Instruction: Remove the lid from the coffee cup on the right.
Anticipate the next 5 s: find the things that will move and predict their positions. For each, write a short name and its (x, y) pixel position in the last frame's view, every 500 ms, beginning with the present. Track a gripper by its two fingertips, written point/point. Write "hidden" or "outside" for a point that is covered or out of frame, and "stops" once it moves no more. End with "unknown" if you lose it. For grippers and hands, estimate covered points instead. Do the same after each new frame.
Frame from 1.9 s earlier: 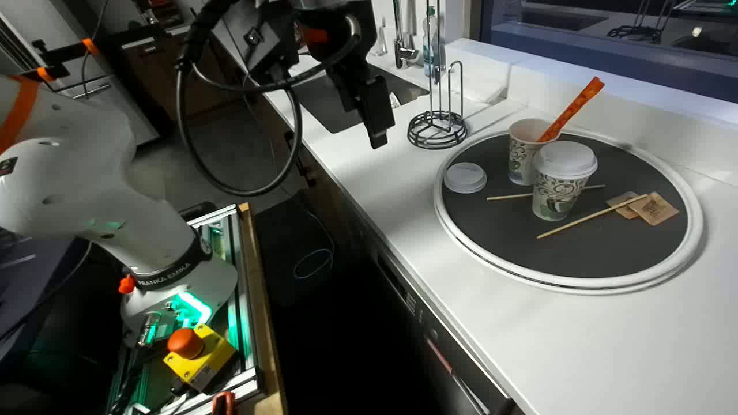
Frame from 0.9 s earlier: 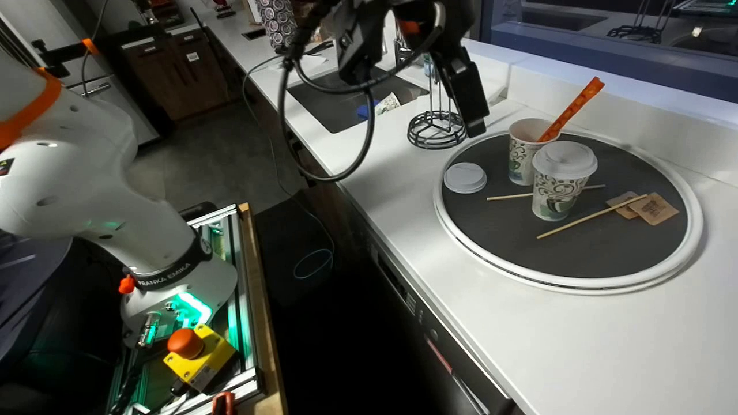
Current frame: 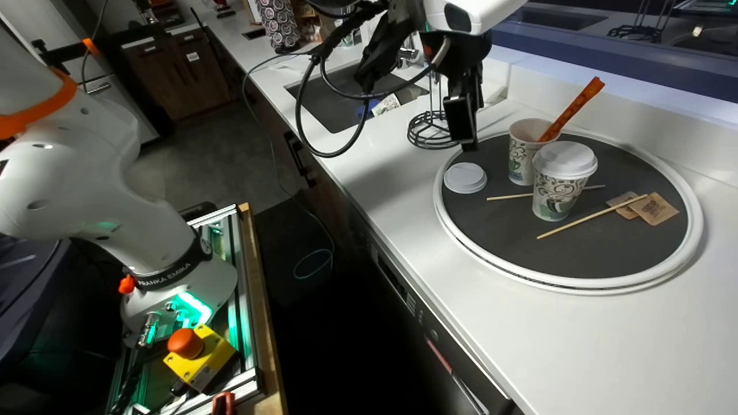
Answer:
gripper: (473, 150)/(476, 111) (478, 177)/(504, 133) (480, 174)/(508, 130) (505, 179)/(552, 138) (508, 180)/(560, 143) (499, 168)/(545, 135) (516, 170)/(555, 147) (532, 168)/(564, 150) (538, 168)/(566, 153) (536, 169)/(556, 158) (532, 174)/(552, 164)

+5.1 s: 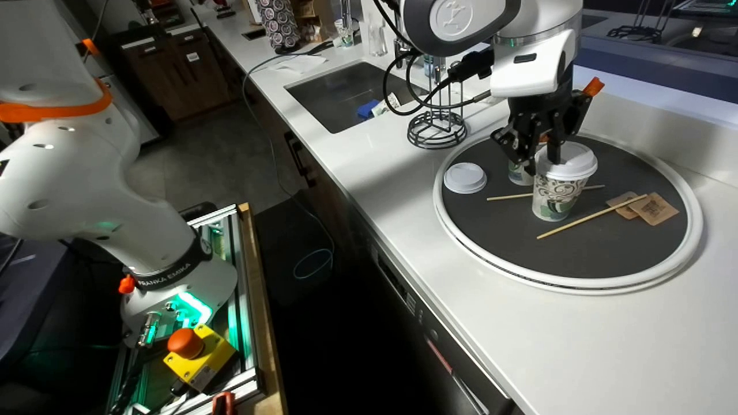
large white coffee cup lid: (565, 158) (566, 159) (566, 160) (566, 156) (580, 161) (553, 229) (533, 249) (572, 242) (606, 239) (605, 249) (604, 250)
gripper: (531, 174)/(553, 162) (531, 168)/(550, 158) (532, 171)/(550, 162) (543, 166)/(549, 164) (558, 157)/(564, 154) (529, 240)/(536, 238) (506, 244)/(513, 243) (540, 245)/(546, 243) (579, 237)/(586, 236) (578, 242)/(602, 237) (614, 214)/(701, 192)

